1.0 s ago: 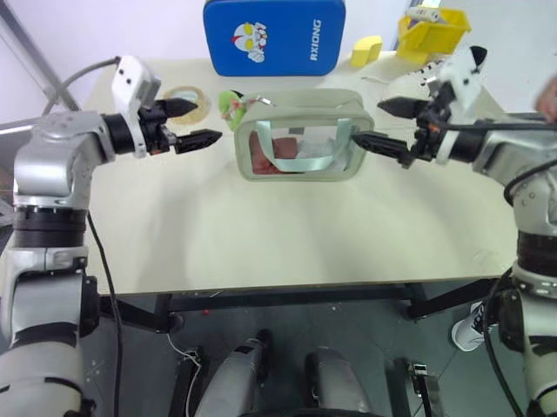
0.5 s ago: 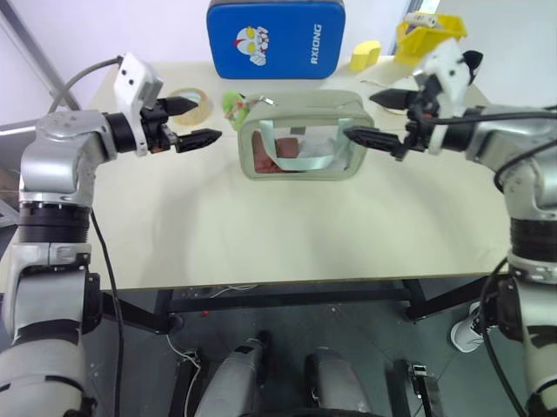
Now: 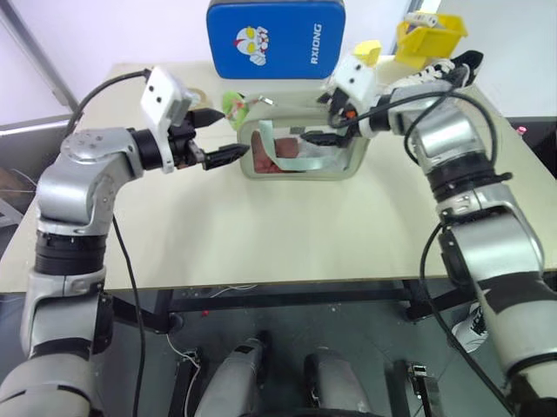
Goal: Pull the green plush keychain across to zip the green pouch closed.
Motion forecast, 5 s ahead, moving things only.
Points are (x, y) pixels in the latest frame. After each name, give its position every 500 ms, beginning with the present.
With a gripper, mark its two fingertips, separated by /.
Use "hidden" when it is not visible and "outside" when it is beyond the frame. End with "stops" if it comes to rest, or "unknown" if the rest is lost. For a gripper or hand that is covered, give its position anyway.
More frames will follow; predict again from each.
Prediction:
green zippered pouch: (303, 135) (302, 141) (302, 147) (301, 153) (301, 154) stops
green plush keychain: (233, 109) (233, 116) (230, 123) (227, 129) (227, 129) (227, 128) (225, 123) (288, 120) (292, 114) stops
left gripper: (225, 115)/(250, 148) (213, 117)/(240, 148) (201, 117)/(229, 146) (188, 116)/(217, 143) (196, 120)/(216, 139) (211, 122)/(220, 133) (221, 119)/(221, 123) (286, 113)/(285, 117) (225, 61)/(249, 100) (231, 139)/(242, 164) (237, 147)/(241, 156)
right gripper: (316, 100)/(299, 136) (326, 112)/(310, 149) (338, 115)/(324, 156) (351, 119)/(338, 162) (355, 126)/(343, 161) (353, 137)/(344, 158) (352, 146)/(345, 156) (347, 145)/(339, 155) stops

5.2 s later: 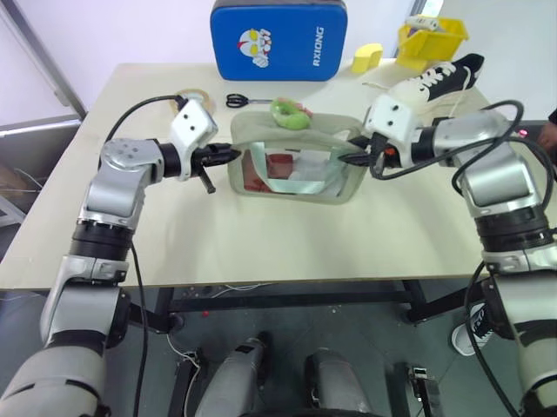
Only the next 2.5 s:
green zippered pouch: (298, 157) (302, 157) (304, 157) (308, 157) stops
green plush keychain: (292, 114) (294, 115) (304, 111) (347, 93) hidden (393, 162)
left gripper: (239, 150)/(241, 154) (243, 153)/(245, 157) (245, 155)/(246, 159) (250, 156)/(251, 160) (251, 157)/(252, 161) (243, 149)/(252, 162)
right gripper: (346, 142)/(338, 158) (291, 86)/(280, 119) (299, 115)/(295, 122) (364, 114)/(361, 120) (397, 161)/(394, 168) (386, 160)/(377, 172)

